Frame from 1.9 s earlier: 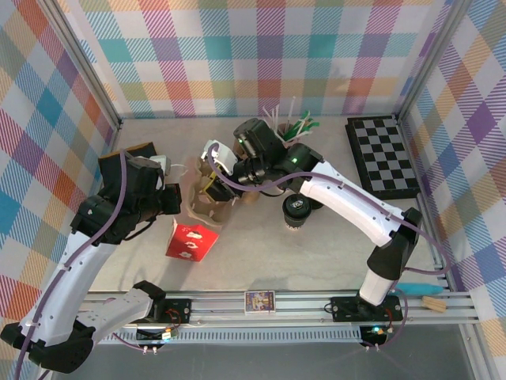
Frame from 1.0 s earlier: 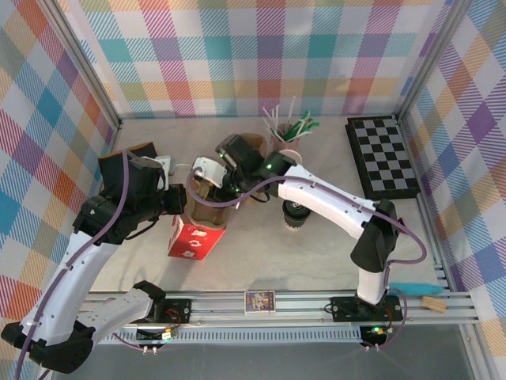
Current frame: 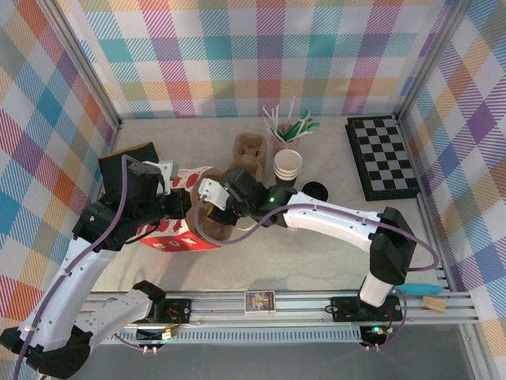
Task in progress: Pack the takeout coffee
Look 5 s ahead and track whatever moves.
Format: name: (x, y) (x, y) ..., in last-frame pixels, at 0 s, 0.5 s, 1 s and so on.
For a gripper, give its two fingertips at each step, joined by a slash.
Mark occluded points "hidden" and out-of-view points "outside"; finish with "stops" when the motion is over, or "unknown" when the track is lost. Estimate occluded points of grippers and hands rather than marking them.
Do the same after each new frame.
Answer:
red and white paper bag: (185, 211) (188, 211) (191, 209) (191, 211) (190, 214) (188, 216) (183, 217) (195, 214) (207, 211) (208, 222) (206, 228)
brown cardboard cup carrier: (212, 207) (210, 207) (209, 208) (209, 211) (209, 214) (208, 215) (205, 213) (209, 211) (213, 209) (214, 216) (211, 220)
robot's left gripper: (189, 198)/(189, 198) (193, 200)/(193, 200) (194, 198)/(194, 198) (195, 198)/(196, 197) (191, 197)/(192, 197) (193, 198)/(194, 198) (192, 197)/(192, 197) (190, 194)/(191, 193) (192, 185)/(193, 185) (183, 196)/(183, 196) (176, 204)/(177, 204)
robot's right gripper: (210, 212)/(214, 203) (206, 207)/(211, 198) (204, 208)/(208, 199) (200, 215)/(205, 206) (196, 215)/(201, 207) (202, 222)/(206, 213) (194, 221)/(198, 213) (198, 217)/(202, 208) (216, 212)/(220, 203) (217, 225)/(220, 216) (212, 232)/(215, 223)

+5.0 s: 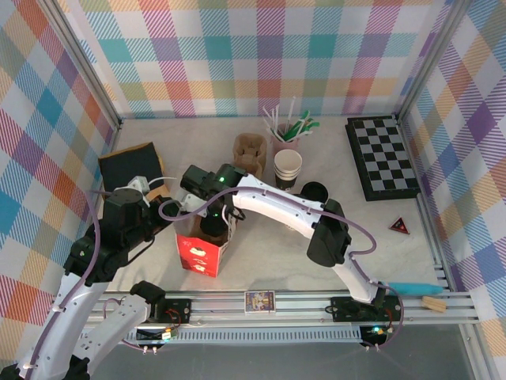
red and white paper bag: (206, 228) (207, 228) (209, 228) (204, 225) (209, 223) (221, 222) (223, 222) (213, 222) (215, 222) (213, 221) (205, 217)
brown cardboard cup carrier: (211, 220) (211, 220) (213, 220) (208, 218) (207, 218) hidden hidden (216, 218) (221, 221) (219, 221) (210, 218)
robot's left gripper: (176, 204)/(177, 204) (172, 205)/(173, 204) (172, 204)/(172, 204) (174, 201)/(175, 201) (176, 196)/(177, 196) (185, 199)/(185, 199) (188, 201)/(188, 201) (190, 198)/(190, 198) (190, 198)/(190, 198) (186, 196)/(186, 195) (180, 189)/(181, 188)
robot's right gripper: (212, 232)/(215, 223) (209, 230)/(212, 222) (210, 231)/(213, 222) (207, 234)/(215, 212) (211, 234)/(221, 205) (201, 222)/(214, 192) (200, 224)/(214, 195) (188, 214)/(204, 187) (192, 208)/(210, 178) (183, 207)/(200, 178) (177, 198)/(196, 169)

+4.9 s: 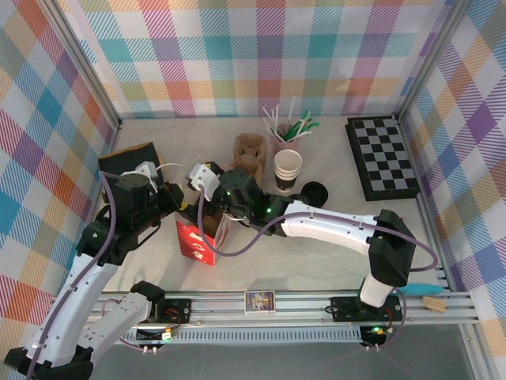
robot's left gripper: (181, 191)/(182, 190) (178, 189)/(181, 187) (178, 188)/(186, 184) (176, 180)/(184, 174) (164, 172)/(176, 164) (160, 169)/(174, 157) (154, 163)/(172, 148) (153, 163)/(171, 147) (151, 158)/(168, 141) (136, 148)/(151, 127) (139, 171)/(157, 155)
robot's right gripper: (179, 200)/(197, 171) (178, 197)/(197, 167) (184, 195)/(203, 164) (182, 185)/(202, 154) (174, 175)/(195, 144) (172, 169)/(194, 138) (170, 161)/(194, 129) (172, 157)/(197, 127) (173, 149)/(199, 119) (173, 143)/(200, 115) (167, 113)/(200, 87)

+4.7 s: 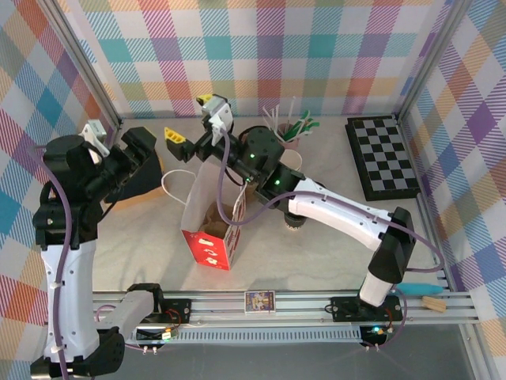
red and white paper bag: (214, 217) (214, 217) (214, 216) (216, 213) (213, 212) (209, 211) (206, 210) (203, 213) (202, 216) (206, 218) (217, 230)
brown cardboard cup carrier: (217, 225) (217, 224) (217, 224) (215, 223) (212, 221) (208, 220) (205, 219) (203, 220) (203, 222) (203, 226) (220, 239)
robot's left gripper: (136, 155)/(151, 135) (144, 186)/(166, 172) (170, 195)/(195, 190) (189, 185)/(208, 182) (183, 186)/(202, 183) (186, 193)/(194, 192) (182, 195)/(183, 195) (174, 204)/(175, 204) (169, 198)/(169, 198) (184, 214)/(185, 214) (200, 221)/(201, 221)
robot's right gripper: (167, 129)/(196, 101) (197, 112)/(233, 91) (240, 163)/(270, 144) (262, 181)/(289, 168) (261, 188)/(288, 180) (257, 188)/(282, 181) (261, 187)/(284, 181) (257, 188)/(279, 182) (238, 174)/(257, 164) (223, 182)/(241, 172) (211, 183)/(224, 173)

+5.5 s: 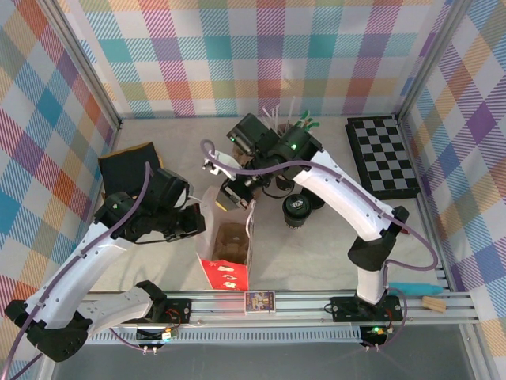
red and white paper bag: (226, 237) (231, 232) (230, 230) (230, 229) (230, 228) (231, 227) (232, 227) (233, 228) (234, 230) (231, 230) (227, 228)
brown cardboard cup carrier: (232, 249) (238, 240) (239, 237) (236, 236) stops
robot's left gripper: (202, 227)/(203, 227) (206, 218)/(206, 217) (202, 220)/(202, 220) (204, 213)/(204, 213) (205, 212)/(205, 212) (205, 212)/(205, 212) (205, 212)/(206, 211) (203, 215)/(204, 215) (199, 219)/(200, 219) stops
robot's right gripper: (219, 206)/(219, 205) (221, 233)/(222, 232) (219, 232)/(219, 231) (236, 230)/(236, 229) (239, 233)/(240, 233) (234, 231)/(235, 231) (238, 236)/(238, 236) (241, 245)/(241, 245) (243, 249)/(244, 249) (236, 240)/(236, 239) (235, 210)/(237, 210)

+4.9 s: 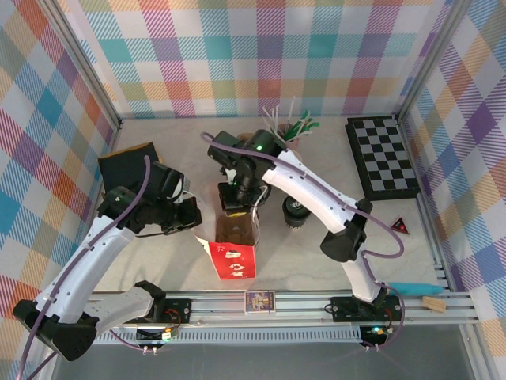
red and white paper bag: (228, 230) (223, 224) (220, 220) (211, 215) (202, 217) (201, 217) (199, 216) (197, 218) (194, 220) (189, 218) (184, 217)
brown cardboard cup carrier: (235, 238) (229, 238) (226, 234) (213, 224) (205, 222) (202, 220) (198, 218) (197, 219) (195, 220) (188, 218) (182, 217)
robot's left gripper: (199, 221)/(199, 221) (198, 215)/(199, 215) (196, 210)/(197, 210) (184, 207)/(185, 207) (178, 217)/(179, 217) (176, 207)/(177, 207) (175, 213)/(176, 213) (173, 213)/(174, 213) (167, 222)/(168, 222) (160, 219)/(161, 219) (142, 213)/(143, 213)
robot's right gripper: (233, 214)/(234, 214) (230, 187)/(244, 187) (210, 150)/(237, 151) (230, 146)/(257, 144) (223, 173)/(249, 170) (205, 183)/(227, 177) (219, 199)/(227, 196) (225, 192)/(226, 191) (217, 201)/(218, 201) (215, 193)/(215, 193) (219, 196)/(220, 195)

